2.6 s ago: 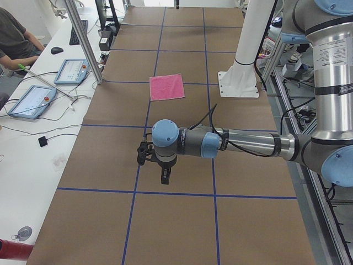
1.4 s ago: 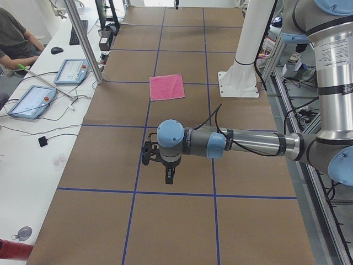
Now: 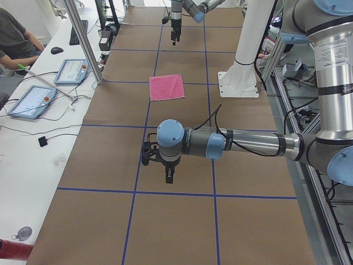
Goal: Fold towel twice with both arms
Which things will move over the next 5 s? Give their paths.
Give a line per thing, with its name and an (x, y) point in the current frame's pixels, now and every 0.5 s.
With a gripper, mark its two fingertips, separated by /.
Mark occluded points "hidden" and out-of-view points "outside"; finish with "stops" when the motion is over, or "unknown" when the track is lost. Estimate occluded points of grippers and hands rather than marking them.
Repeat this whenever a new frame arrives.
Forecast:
robot's left gripper: (170, 179)/(171, 160) (169, 179)/(170, 160) (166, 175)/(168, 156) (161, 158)/(162, 141) (162, 154)/(162, 137) (162, 154)/(162, 137) (162, 154)/(162, 137) (162, 154)/(162, 137) (162, 154)/(162, 137) (159, 142)/(157, 126) (160, 121)/(157, 107)
robot's right gripper: (174, 47)/(178, 43) (179, 66)/(184, 62) (176, 74)/(182, 70) (175, 76)/(180, 73) (177, 77)/(180, 74) (178, 77)/(180, 75) (178, 76)/(180, 75) (178, 76)/(179, 75) (179, 75)/(179, 75) (179, 73)/(179, 73) (182, 70)/(182, 70)

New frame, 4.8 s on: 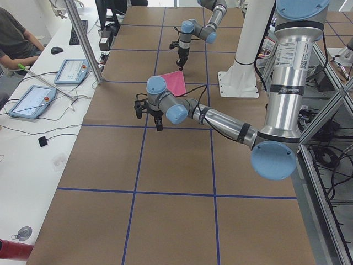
robot's left gripper: (158, 129)/(156, 115) (163, 110)/(159, 98) (176, 98)/(171, 87) (185, 95)/(180, 85) (189, 95)/(185, 86) (191, 95)/(188, 88) (191, 96)/(188, 89) (190, 95)/(188, 90) (190, 95)/(188, 91) (189, 92)/(189, 92) (189, 91)/(189, 91)
robot's right gripper: (180, 71)/(180, 71) (185, 70)/(185, 70) (188, 70)/(188, 70) stops

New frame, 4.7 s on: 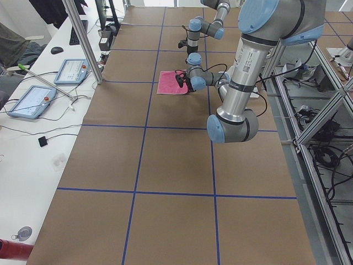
robot's left gripper: (189, 92)/(189, 92) (189, 90)/(189, 90) (190, 87)/(190, 87) (190, 85)/(190, 85) (184, 84)/(184, 84) (176, 84)/(176, 84) (171, 85)/(171, 85) (167, 87)/(167, 87) stops
robot's right gripper: (189, 70)/(190, 70) (189, 70)/(189, 70) (190, 68)/(190, 68) (189, 68)/(189, 68) (181, 66)/(181, 66) (175, 66)/(175, 66) (172, 67)/(172, 67) (169, 67)/(169, 67) (168, 68)/(168, 68) stops

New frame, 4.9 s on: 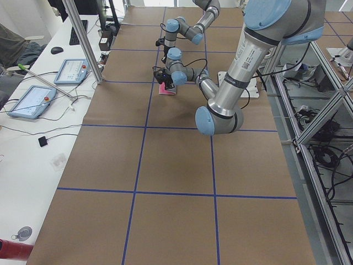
pink and grey towel: (168, 82) (168, 82) (168, 82) (168, 82) (168, 82) (168, 82) (168, 82) (168, 82) (169, 82) (173, 80) (178, 80)
robot's left gripper: (166, 89)/(166, 89) (165, 89)/(165, 89) (162, 94)/(158, 88) (162, 91)/(156, 81) (162, 90)/(156, 80) (162, 90)/(156, 80) (162, 90)/(156, 80) (163, 90)/(156, 80) (163, 90)/(157, 80) (164, 88)/(158, 77) (166, 86)/(160, 76)
robot's right gripper: (167, 69)/(167, 69) (166, 68)/(166, 68) (161, 68)/(166, 65) (161, 68)/(169, 64) (168, 70)/(176, 67) (171, 71)/(176, 69) (172, 72)/(176, 70) (174, 71)/(174, 71) (174, 71)/(174, 71) (184, 67)/(184, 67) (195, 69)/(195, 69)

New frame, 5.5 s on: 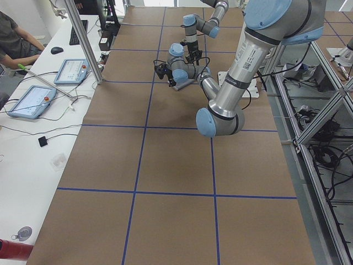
robot's left gripper: (169, 86)/(163, 76) (176, 89)/(170, 79) (180, 91)/(175, 82) (179, 91)/(176, 85) (179, 92)/(177, 86) (179, 91)/(176, 86) stops
robot's right gripper: (193, 69)/(197, 67) (180, 62)/(189, 58) (176, 61)/(184, 58) stops

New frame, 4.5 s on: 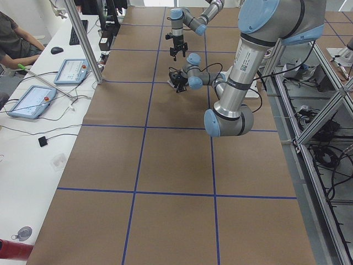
pink and grey towel: (181, 81) (181, 80) (181, 80) (179, 80) (177, 80) (174, 80) (171, 80) stops
robot's left gripper: (177, 92)/(175, 88) (177, 92)/(175, 88) (174, 89)/(174, 89) (169, 86)/(169, 86) (161, 83)/(161, 83) (154, 81)/(154, 81) (153, 81)/(152, 77) (158, 79)/(155, 68) (165, 86)/(162, 74) (169, 88)/(165, 76) (175, 89)/(170, 77)
robot's right gripper: (175, 62)/(184, 58) (175, 62)/(184, 58) (175, 62)/(184, 58) (175, 62)/(183, 58) (172, 60)/(180, 57) (170, 59)/(178, 56) (169, 59)/(178, 56) (171, 62)/(179, 59) (174, 67)/(183, 64) stops

